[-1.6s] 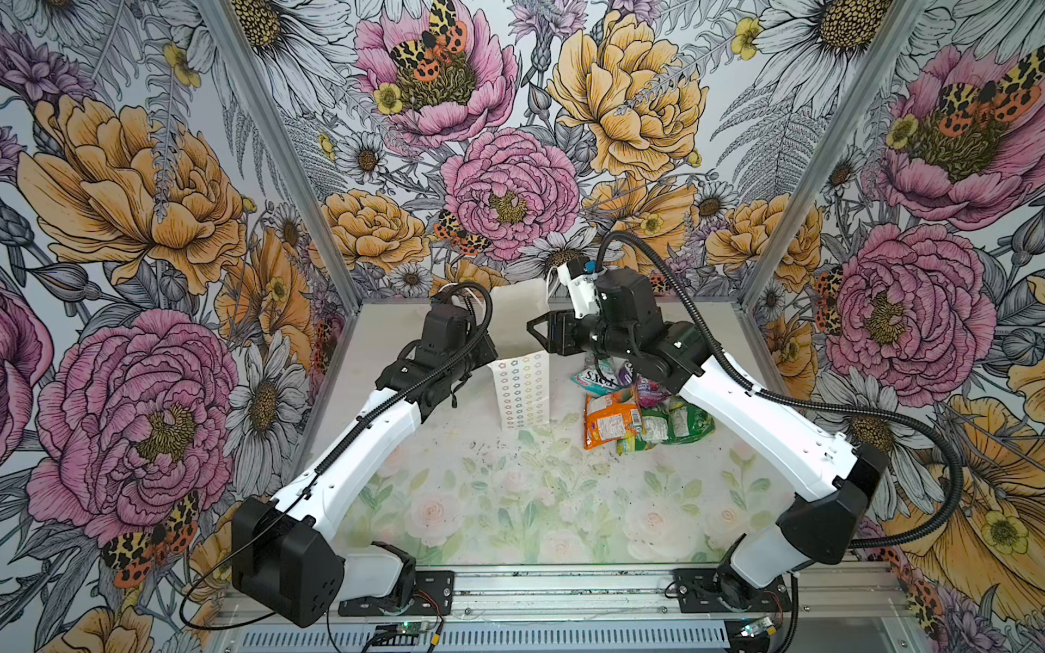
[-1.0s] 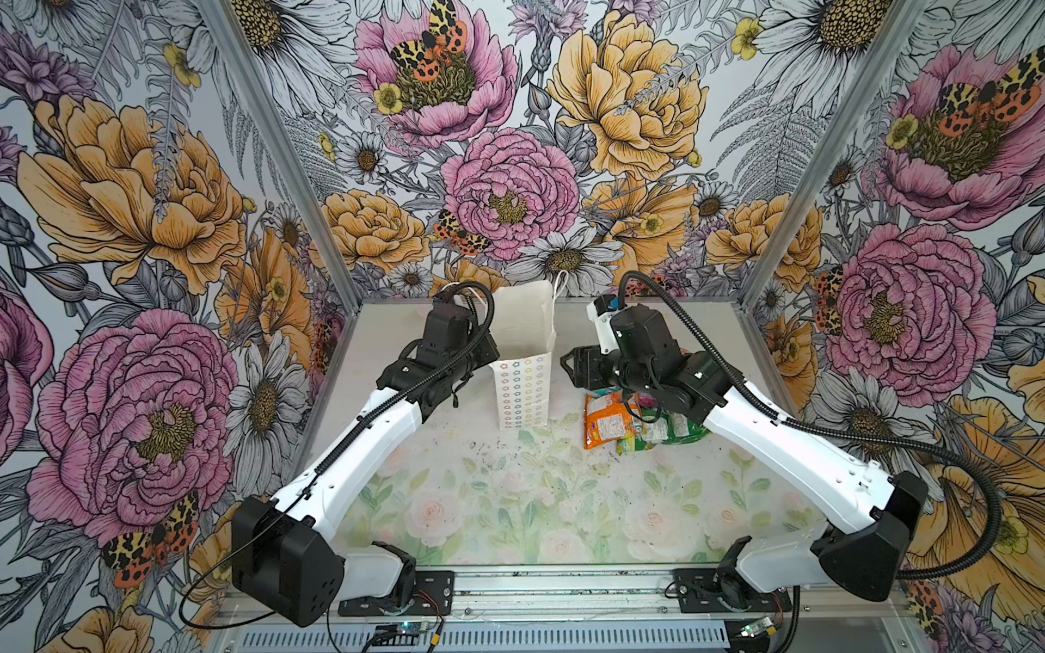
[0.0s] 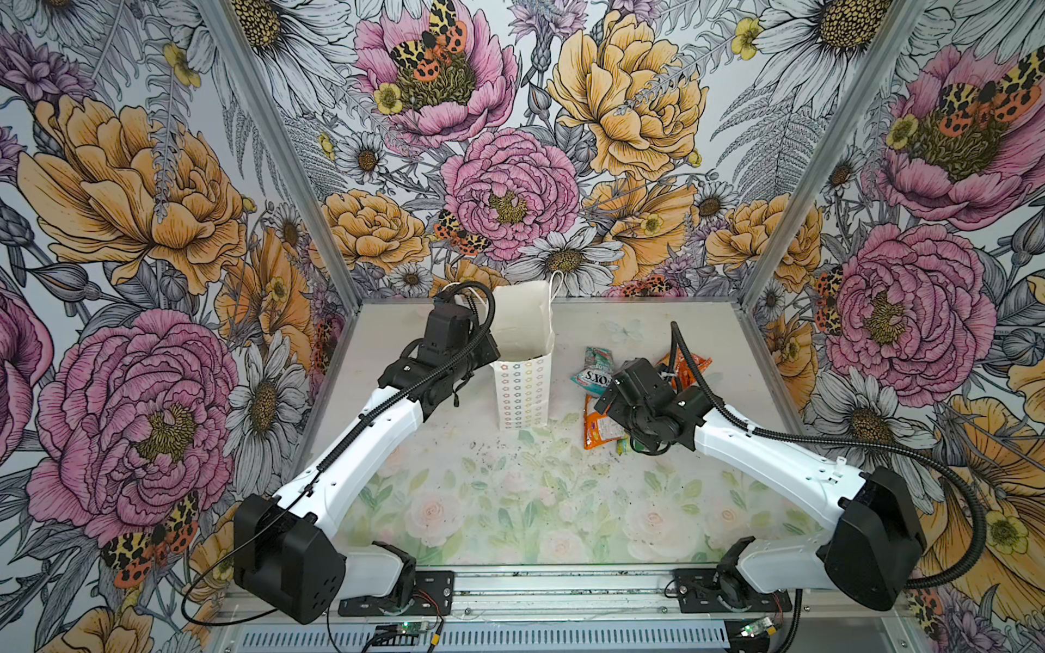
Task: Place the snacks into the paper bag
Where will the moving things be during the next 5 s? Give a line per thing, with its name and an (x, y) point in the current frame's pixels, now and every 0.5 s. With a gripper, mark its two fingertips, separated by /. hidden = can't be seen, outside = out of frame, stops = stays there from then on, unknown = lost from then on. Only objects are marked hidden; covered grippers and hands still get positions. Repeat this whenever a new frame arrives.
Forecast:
orange and white snack packet: (611, 420) (611, 420) (611, 420) (608, 419) (604, 418) (602, 417) (605, 412) (600, 384) (577, 332) (554, 281) (527, 253)
robot's right gripper: (602, 402)/(637, 429) (605, 404)/(633, 439) (603, 398)/(628, 434) (598, 404)/(622, 439) (600, 407)/(623, 438) (602, 409)/(613, 422) (611, 405)/(616, 409) (616, 387)/(622, 390) (616, 330)/(621, 331) (599, 251)/(605, 251) (535, 261)/(540, 261)

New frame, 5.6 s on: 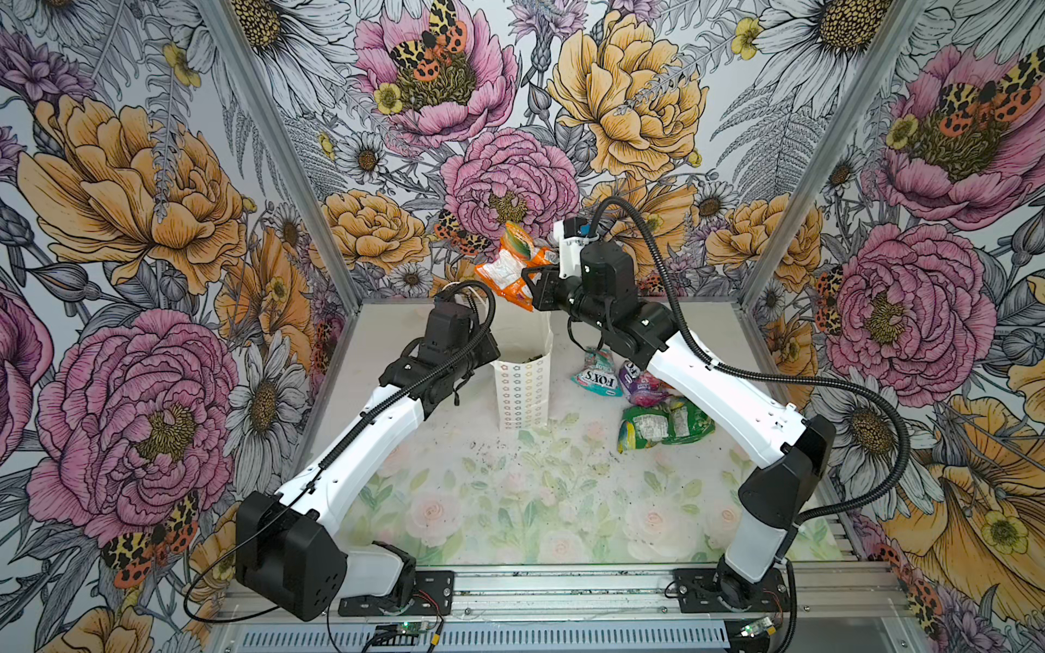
orange and white snack packet: (514, 269) (517, 289) (521, 296) (521, 304) (520, 310) (516, 332) (513, 349) stops
robot's right gripper: (524, 272)/(529, 273) (527, 291)/(532, 291) (530, 299)/(535, 299) (534, 303)/(539, 303) (534, 304)/(544, 303) (534, 303)/(548, 302) (547, 294)/(564, 293) (586, 311)/(612, 310) (659, 349)/(685, 359) (678, 388)/(701, 405) (665, 407)/(688, 427)

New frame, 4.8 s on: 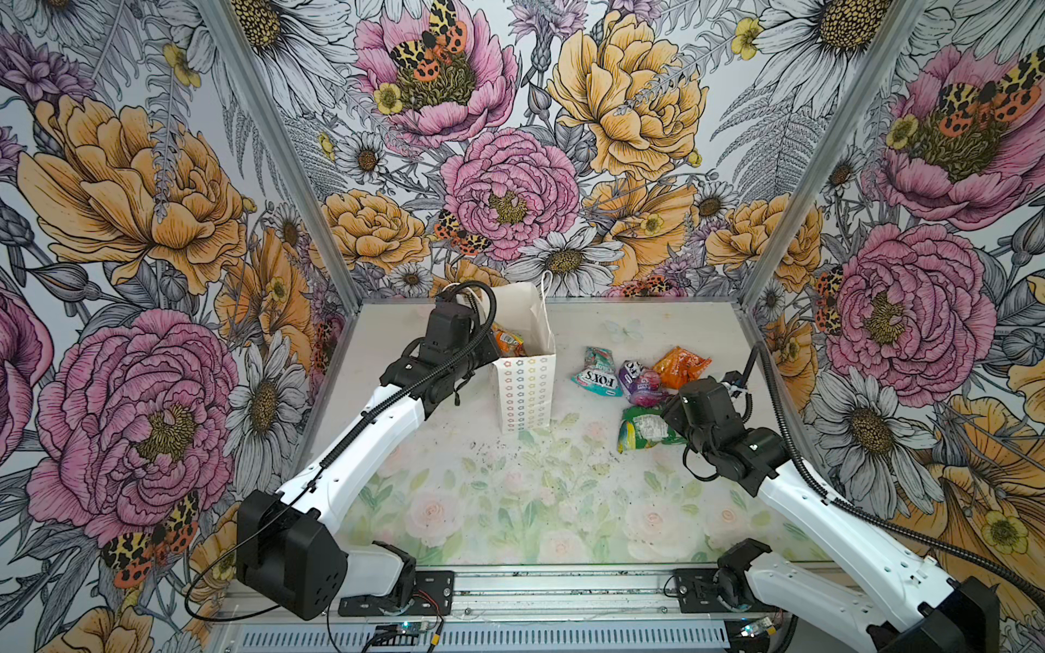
green and yellow snack packet: (651, 428) (651, 428) (650, 428) (647, 428) (641, 424) (640, 420) (641, 417) (643, 413) (643, 408) stops
robot's right gripper: (670, 400)/(692, 419) (655, 414)/(682, 436) (641, 417)/(668, 443) (636, 413)/(661, 440) (626, 409)/(650, 435) (633, 412)/(644, 424) (639, 410)/(646, 417) (641, 408)/(648, 414) (639, 405)/(647, 409) stops

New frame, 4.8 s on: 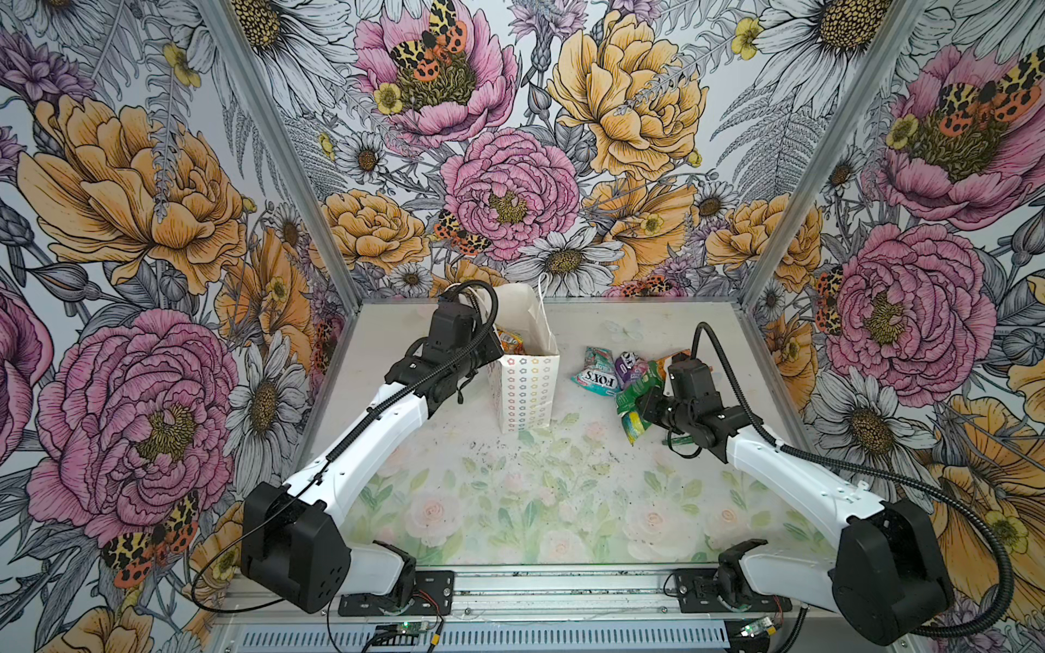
green and yellow snack packet: (640, 405) (633, 402) (627, 397) (625, 392) (625, 381) (625, 359) (613, 318) (599, 282) (568, 268) (530, 284) (520, 298)
robot's right gripper: (636, 401)/(644, 405) (630, 398)/(638, 401) (626, 396)/(634, 398) (622, 391)/(630, 393) (623, 385)/(631, 387) (623, 361)/(632, 362) (605, 322)/(614, 320) (593, 289)/(603, 286) (562, 274)/(571, 270) (524, 292)/(532, 288) (518, 304)/(527, 299)

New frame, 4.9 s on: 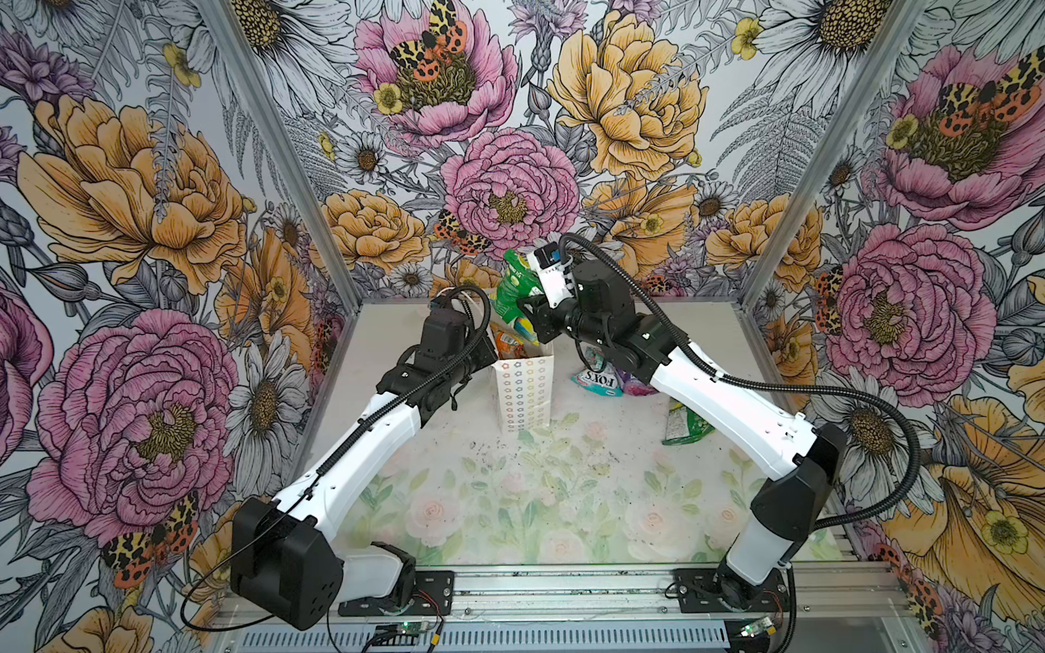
green and yellow snack packet: (521, 295) (516, 307) (512, 318) (510, 327) (511, 333) hidden hidden hidden hidden hidden hidden
robot's right gripper: (518, 302)/(527, 297) (519, 311)/(527, 305) (508, 329)/(516, 322) (513, 332)/(521, 325) (518, 338)/(526, 330) (516, 343)/(526, 333) (514, 343)/(528, 328) (514, 342)/(531, 324) (531, 337)/(551, 319) (578, 342)/(604, 323) (629, 351)/(666, 341)

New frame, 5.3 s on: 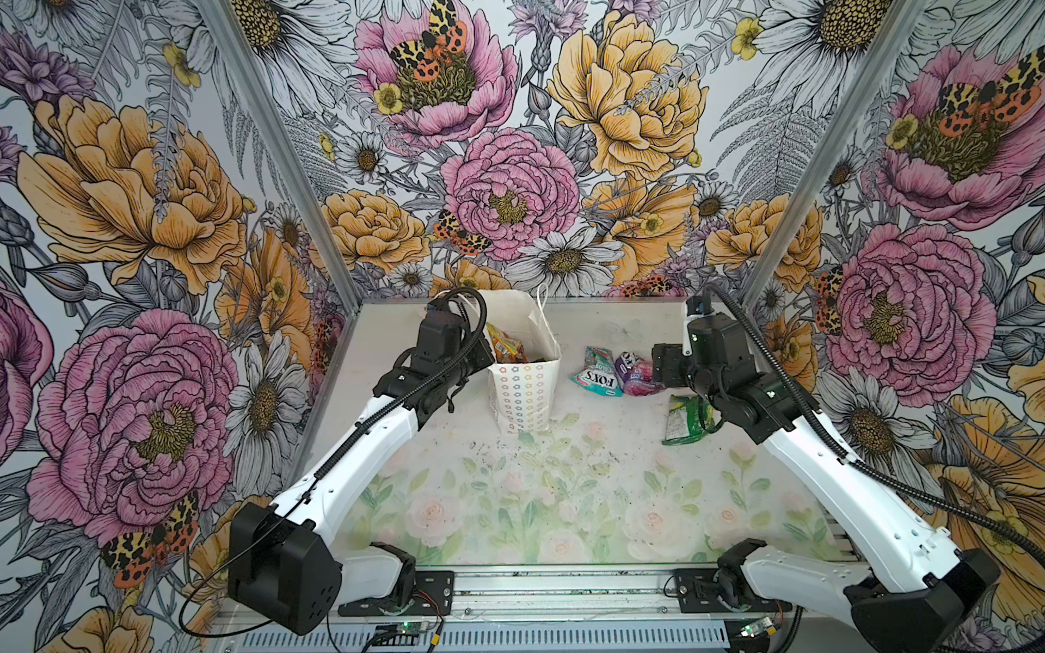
green and white snack packet: (689, 420) (689, 420) (689, 420) (689, 420) (689, 421) (689, 421) (687, 421) (698, 395) (708, 349) (699, 306) (618, 299)
robot's right gripper: (655, 351)/(695, 350) (688, 368)/(732, 388) (693, 388)/(728, 419) (682, 406)/(715, 436) (677, 411)/(711, 439) (680, 416)/(703, 434) (685, 418)/(694, 425) (702, 392)/(710, 398) (704, 346)/(712, 351) (688, 302)/(696, 304) (623, 267)/(631, 266)

